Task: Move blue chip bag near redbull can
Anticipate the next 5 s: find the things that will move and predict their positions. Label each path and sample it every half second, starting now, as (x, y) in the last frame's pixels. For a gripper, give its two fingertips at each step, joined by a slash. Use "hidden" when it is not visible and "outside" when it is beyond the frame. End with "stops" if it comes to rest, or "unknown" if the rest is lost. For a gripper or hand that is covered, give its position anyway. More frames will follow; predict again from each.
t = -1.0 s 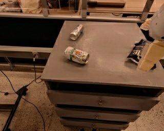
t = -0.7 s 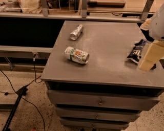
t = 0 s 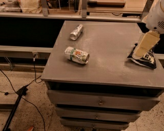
blue chip bag: (143, 54) (143, 54) (143, 54) (143, 55) (142, 55) (142, 55) (142, 55) (142, 55) (143, 54) (143, 53) (139, 51)
robot gripper with yellow fingers: (135, 58)/(134, 52) (136, 57)/(135, 51) (137, 55)/(135, 49) (137, 55)/(135, 49) (136, 55)/(135, 49) (136, 56)/(134, 49) (135, 57)/(134, 49) (135, 57)/(134, 50) (135, 56)/(135, 51) (136, 54)/(136, 52) (134, 51)/(134, 49)

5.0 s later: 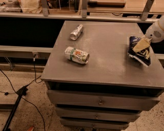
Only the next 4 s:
blue chip bag: (139, 51) (131, 39) (122, 30) (107, 30) (91, 35) (85, 35) (82, 36) (80, 38) (79, 39)
silver redbull can: (77, 32) (77, 32) (77, 32) (77, 32) (77, 32) (77, 32) (75, 32) (72, 32) (70, 31)
robot gripper with yellow fingers: (134, 51)/(134, 49) (127, 39)/(126, 38) (118, 30)/(118, 29) (103, 30)/(103, 28) (86, 33)/(86, 32) (80, 33)/(80, 32) (78, 33)/(79, 31) (79, 33)/(79, 30) (80, 32)/(80, 29)

